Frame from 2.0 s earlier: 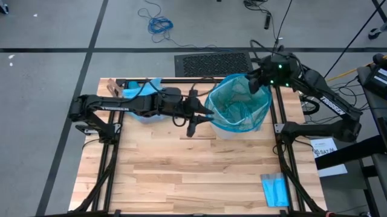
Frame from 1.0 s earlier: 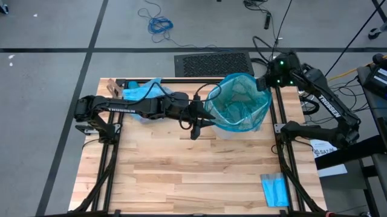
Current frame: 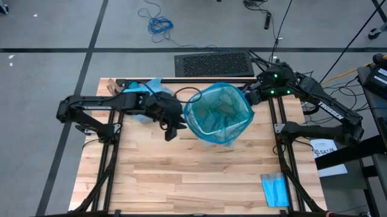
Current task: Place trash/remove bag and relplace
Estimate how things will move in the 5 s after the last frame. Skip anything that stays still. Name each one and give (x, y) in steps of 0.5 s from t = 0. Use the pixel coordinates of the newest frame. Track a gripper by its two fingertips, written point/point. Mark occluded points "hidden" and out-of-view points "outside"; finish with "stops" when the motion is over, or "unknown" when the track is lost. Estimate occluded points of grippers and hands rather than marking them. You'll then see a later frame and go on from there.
robot's left gripper: (187, 123)/(187, 127) (199, 121)/(199, 126) (208, 125)/(209, 130) (208, 124)/(209, 129) stops
robot's right gripper: (243, 97)/(245, 96) (245, 89)/(247, 88) (242, 83)/(243, 82) (235, 91)/(236, 88) (236, 88)/(236, 88) (233, 91)/(233, 91) (232, 97)/(232, 97) (240, 94)/(242, 93) (257, 104)/(258, 102) (257, 110)/(257, 110) (251, 121)/(251, 121)

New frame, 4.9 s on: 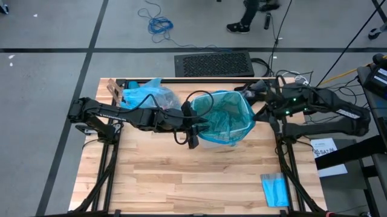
blue plastic bin liner: (221, 117) (220, 119) (216, 119) (212, 120) (211, 120) (210, 120) (210, 117) (210, 114) (210, 113) (211, 111) (211, 109)
white plastic bin: (220, 119) (219, 120) (216, 120) (213, 121) (212, 121) (211, 121) (211, 118) (210, 115) (210, 114) (210, 112) (211, 111)
robot's left gripper: (208, 122)/(210, 127) (208, 121)/(210, 126) (204, 119)/(205, 124) (196, 129)/(197, 134) (190, 130)/(192, 135) (185, 132)/(187, 137) (188, 131)/(191, 136) (191, 131)/(193, 136) (190, 129)/(192, 134) (189, 128)/(191, 132) (190, 125)/(192, 129)
robot's right gripper: (252, 119)/(252, 119) (248, 128)/(248, 128) (245, 131)/(245, 131) (239, 132)/(239, 132) (238, 132)/(238, 132) (237, 131)/(237, 131) (235, 130)/(235, 130) (234, 125)/(234, 125) (239, 122)/(239, 122) (239, 120)/(239, 120) (230, 131)/(230, 131)

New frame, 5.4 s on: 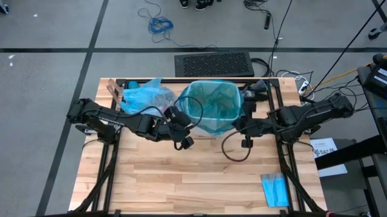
robot's left gripper: (191, 121)/(193, 126) (191, 122)/(194, 127) (191, 122)/(194, 127) (189, 119)/(191, 124) (190, 121)/(191, 127) (190, 121)/(191, 127) (186, 121)/(188, 126) (183, 120)/(185, 125) (179, 117)/(182, 121) (179, 106)/(182, 110) (188, 108)/(191, 112)
robot's right gripper: (232, 124)/(232, 124) (236, 123)/(236, 123) (214, 102)/(214, 102) (206, 100)/(206, 100) (205, 107)/(205, 107) (211, 93)/(211, 93) (223, 80)/(223, 80) (223, 81)/(223, 81) (240, 77)/(240, 77) (242, 97)/(242, 97) (238, 101)/(238, 101)

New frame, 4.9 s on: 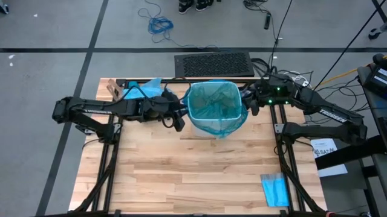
robot's left gripper: (187, 106)/(190, 110) (188, 110)/(190, 114) (180, 110)/(182, 114) (190, 124)/(192, 128) (194, 125)/(196, 129) (182, 121)/(184, 125) (183, 110)/(186, 115) (202, 124)/(203, 129) (190, 127)/(190, 131) stops
robot's right gripper: (239, 100)/(239, 100) (235, 104)/(235, 104) (250, 104)/(250, 104) (241, 114)/(241, 114) (239, 116)/(239, 116) (244, 96)/(244, 96) (217, 94)/(217, 94) (217, 98)/(217, 98) (205, 100)/(205, 100) (205, 106)/(205, 106) (202, 104)/(202, 104)

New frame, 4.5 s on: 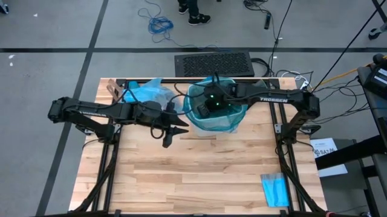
robot's left gripper: (188, 126)/(188, 131) (187, 127)/(187, 132) (187, 126)/(187, 130) (185, 106)/(187, 110) (186, 102)/(188, 106) (185, 101)/(187, 104) (174, 101)/(175, 104) (171, 100)/(172, 103) (171, 110)/(170, 114) (160, 119)/(158, 123) (153, 128)/(151, 132)
robot's right gripper: (205, 106)/(205, 106) (202, 104)/(202, 104) (217, 91)/(217, 91) (242, 96)/(242, 96) (234, 105)/(234, 105) (234, 109)/(234, 109) (244, 104)/(244, 104) (248, 112)/(248, 112) (255, 113)/(255, 113) (247, 117)/(247, 117) (243, 123)/(243, 123)

